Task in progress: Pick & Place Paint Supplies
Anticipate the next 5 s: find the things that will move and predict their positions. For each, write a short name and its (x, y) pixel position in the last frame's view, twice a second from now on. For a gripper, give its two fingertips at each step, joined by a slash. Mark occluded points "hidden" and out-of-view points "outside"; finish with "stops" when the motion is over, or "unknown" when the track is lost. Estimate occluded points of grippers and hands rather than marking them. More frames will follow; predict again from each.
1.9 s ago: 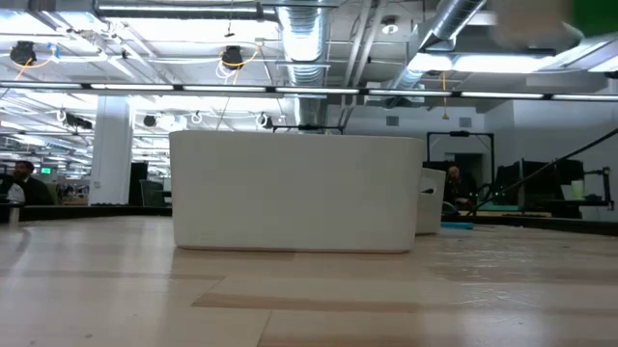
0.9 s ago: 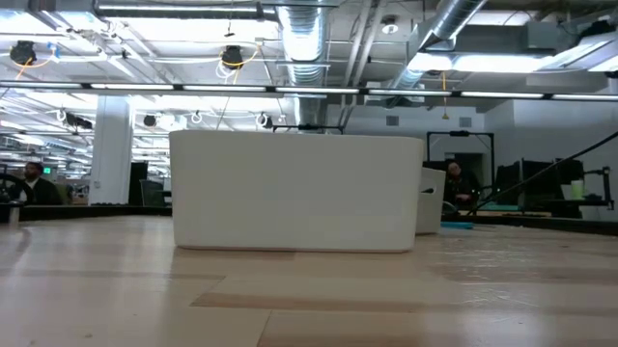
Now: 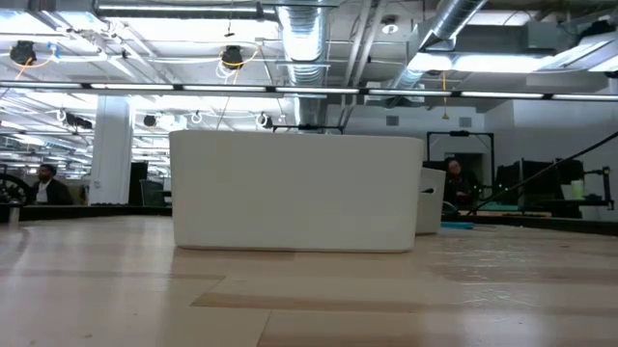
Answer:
green paint bottle: hidden hidden hidden hidden (224, 40) (266, 57) (237, 97) (231, 123) (226, 143) hidden hidden
robot's left gripper: outside outside outside outside (218, 25)/(207, 10) (258, 38)/(254, 30) (240, 76)/(234, 70) (235, 92)/(228, 86) (232, 127)/(225, 122) (232, 148)/(225, 144) (232, 160)/(225, 158)
robot's right gripper: outside outside outside outside outside outside outside/(492, 6) outside/(481, 25) stops

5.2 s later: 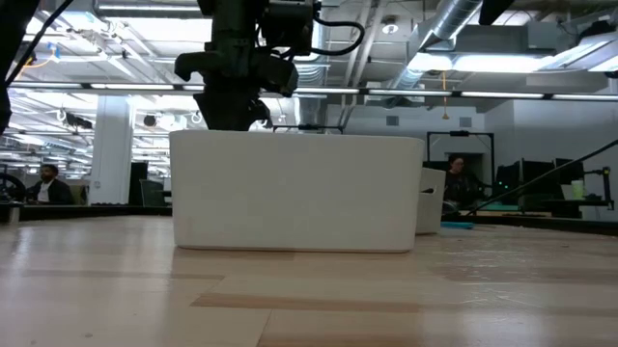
robot's left gripper: (233, 161)/(226, 159) (236, 162)/(226, 158) (237, 140)/(227, 134) (239, 83)/(232, 79) (256, 44)/(256, 37) (268, 38)/(274, 29) (261, 44)/(267, 36) (257, 47)/(264, 38) (257, 47)/(265, 37) (257, 46)/(266, 36) (262, 60)/(271, 48)
robot's right gripper: outside/(483, 27) outside/(484, 27) outside/(485, 27) outside/(484, 27) outside/(483, 26) (451, 51)/(481, 59) (445, 101)/(465, 97) (472, 168)/(494, 164) (447, 201)/(471, 202) (444, 216)/(468, 216) (449, 213)/(466, 214)

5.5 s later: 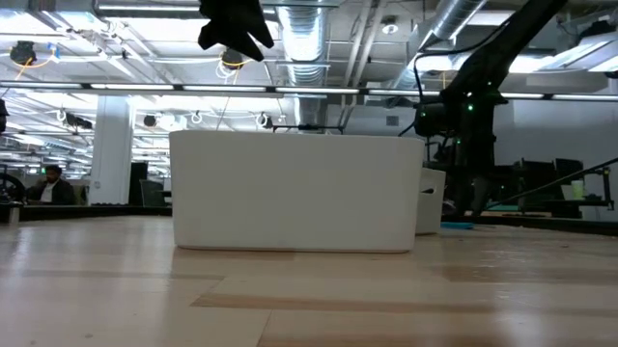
blue-handled scissors: (463, 226) (464, 227) (464, 227) (464, 227) (461, 205) (454, 127) (421, 50) (387, 17) (374, 14) stops
robot's left gripper: (263, 60)/(272, 48) (263, 60)/(272, 48) (263, 60)/(272, 47) (263, 60)/(272, 47) (263, 59)/(272, 47) (263, 59)/(272, 47) (294, 29)/(303, 12) (339, 3)/outside (357, 8)/outside (363, 21)/outside (362, 24)/(375, 3)
robot's right gripper: (460, 217)/(472, 217) (460, 227)/(473, 228) (463, 228)/(472, 228) (462, 228)/(463, 228) (458, 210)/(458, 210) (454, 134)/(454, 134) (421, 55)/(421, 55) (388, 26)/(388, 26) (376, 26)/(376, 26) (374, 23)/(374, 23) (373, 20)/(373, 20)

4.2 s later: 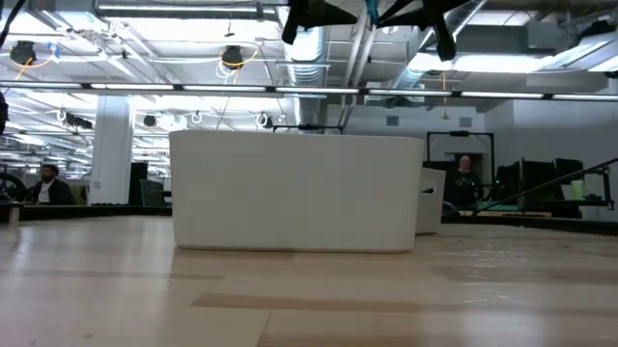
blue-handled scissors: (372, 13) (371, 12) (370, 12) (369, 12) (369, 12) (370, 9) (362, 21) (355, 32) (330, 59) (301, 89) (312, 133)
robot's left gripper: (358, 18)/outside (362, 23)/(374, 2) (362, 24)/(374, 4) (366, 13)/(369, 10) (367, 10)/(368, 9) (368, 7)/(368, 6) (362, 24)/(362, 23) (362, 29)/(363, 27) (328, 41)/(328, 40) (303, 83)/(303, 81) (315, 130)/(316, 130)
robot's right gripper: (375, 25)/(375, 25) (374, 22)/(374, 22) (373, 19)/(373, 19) (374, 18)/(374, 18) (373, 17)/(373, 18) outside/(377, 20) outside/(386, 7) outside outside outside outside

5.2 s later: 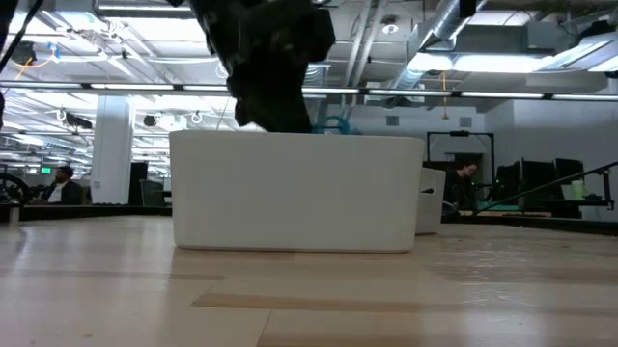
robot's left gripper: (312, 153)/(313, 153) (303, 172)/(303, 172) (298, 186)/(298, 186) (299, 195)/(299, 195) (306, 193)/(307, 193) (311, 191)/(313, 191) (313, 190)/(315, 189) (318, 182)/(323, 181) (324, 60)/(329, 54) outside (277, 37)/(287, 29)

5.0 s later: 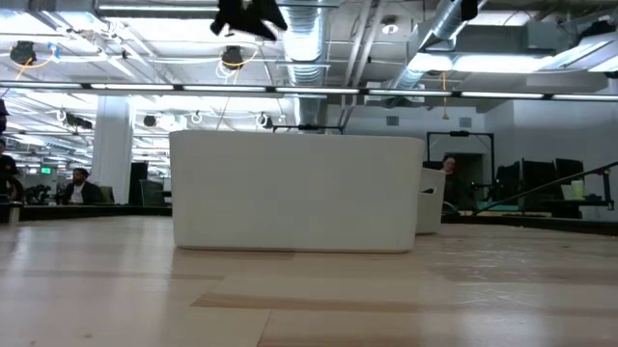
red-orange paint bottle: hidden hidden hidden hidden hidden hidden (267, 116) (280, 68) (291, 24) (292, 15) (290, 12)
robot's left gripper: (277, 37)/(287, 29) (281, 123)/(297, 116) (258, 192)/(272, 192) (253, 213)/(265, 215) (241, 220)/(252, 222) (243, 217)/(250, 218) (260, 165)/(267, 163) (293, 71)/(295, 63) (303, 32)/(305, 22) (310, 18)/(311, 5) (311, 16)/(313, 4)
robot's right gripper: outside outside outside outside outside outside outside outside outside outside/(322, 4) outside/(320, 8)

